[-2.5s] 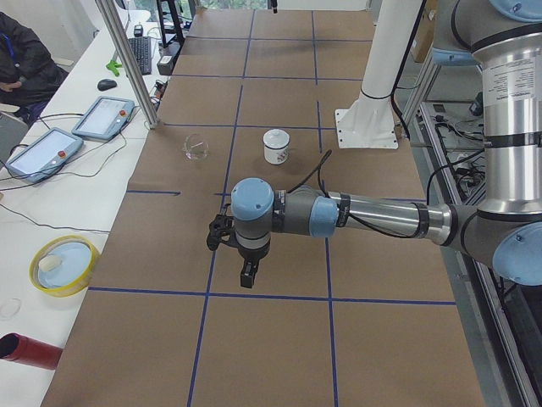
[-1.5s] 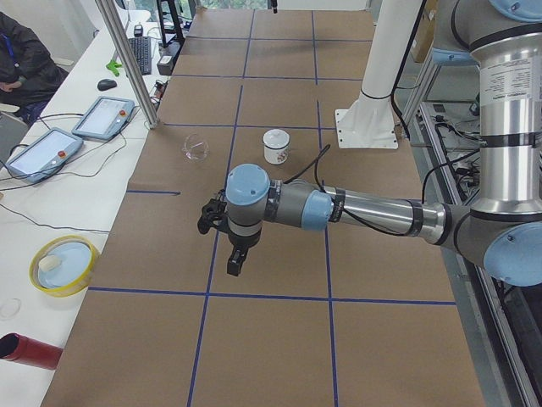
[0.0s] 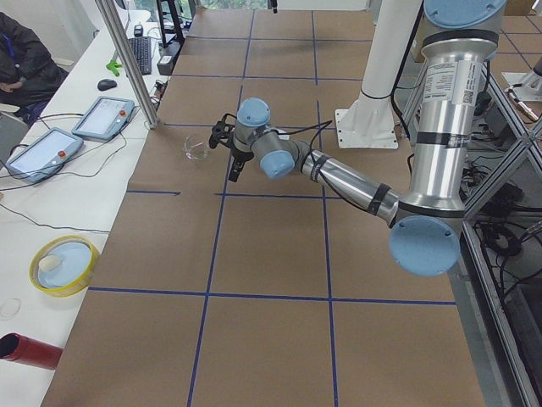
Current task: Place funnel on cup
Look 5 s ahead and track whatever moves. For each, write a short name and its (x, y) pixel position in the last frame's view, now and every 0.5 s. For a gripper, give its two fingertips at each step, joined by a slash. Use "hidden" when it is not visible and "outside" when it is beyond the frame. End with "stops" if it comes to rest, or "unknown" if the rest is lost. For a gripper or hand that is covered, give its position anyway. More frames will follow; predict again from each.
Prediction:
white round lid: hidden (276, 137) (276, 137) (276, 137) (276, 137) (276, 136) (275, 132) (274, 129) (274, 134) (279, 151) (286, 173)
robot's left gripper: (234, 178)/(243, 157) (253, 151)/(256, 132) (269, 140)/(269, 124) (275, 140)/(275, 127) (275, 139)/(275, 126) (276, 140)/(275, 128) (276, 139)/(275, 130) (276, 134)/(275, 128) (269, 125)/(271, 118) (273, 152)/(276, 146) (286, 173)/(288, 166)

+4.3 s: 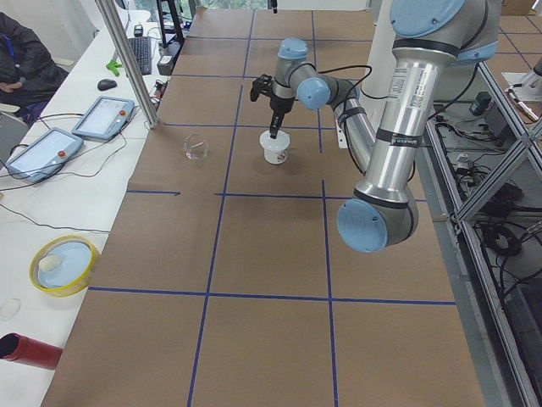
white round lid: (274, 140) (283, 163) (287, 174) (289, 178) (291, 182) stops
robot's left gripper: (273, 138)/(275, 132) (280, 164)/(282, 157) (290, 177)/(292, 170) (291, 179)/(293, 173) (291, 181)/(292, 175) (289, 183)/(291, 174) (274, 167)/(277, 149) (250, 135)/(244, 115) (222, 136)/(210, 118) (204, 142)/(191, 126) (200, 145)/(187, 131)

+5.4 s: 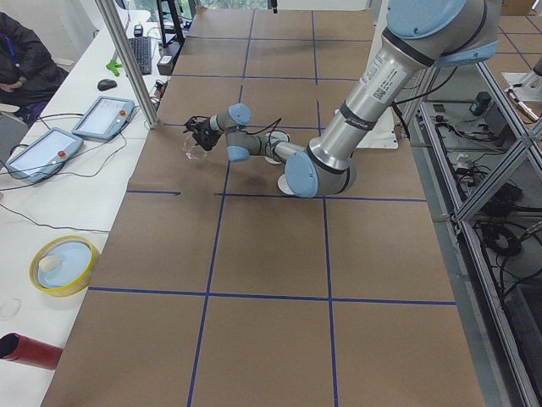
clear funnel: (196, 148) (193, 138) (190, 128) (199, 109) (223, 94) (250, 96) (263, 108) (275, 120) (276, 127) (276, 133) (276, 136)
robot's left gripper: (196, 145)/(185, 133) (191, 140)/(188, 137) (184, 128)/(184, 128) (188, 98)/(187, 97) (214, 78)/(213, 77) (242, 88)/(242, 88) (265, 107)/(264, 106) (270, 113)/(270, 113) (270, 125)/(270, 125) (272, 129)/(272, 129) (273, 130)/(272, 127)

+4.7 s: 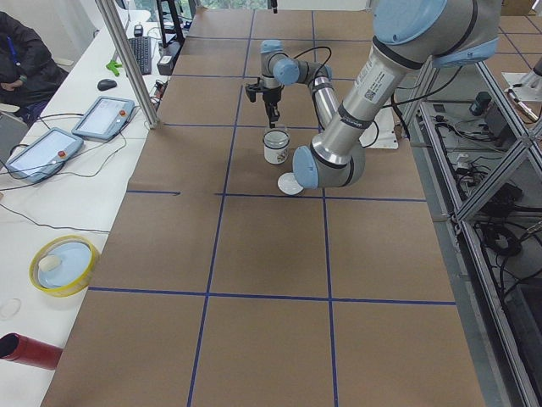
robot's left gripper: (273, 129)/(272, 128) (274, 131)/(271, 126) (266, 136)/(265, 123) (234, 166)/(242, 149) (206, 232)/(224, 212) (216, 288)/(234, 262) (235, 295)/(249, 266) (245, 301)/(257, 271) (248, 306)/(257, 275) (248, 306)/(256, 275) (244, 301)/(253, 270)

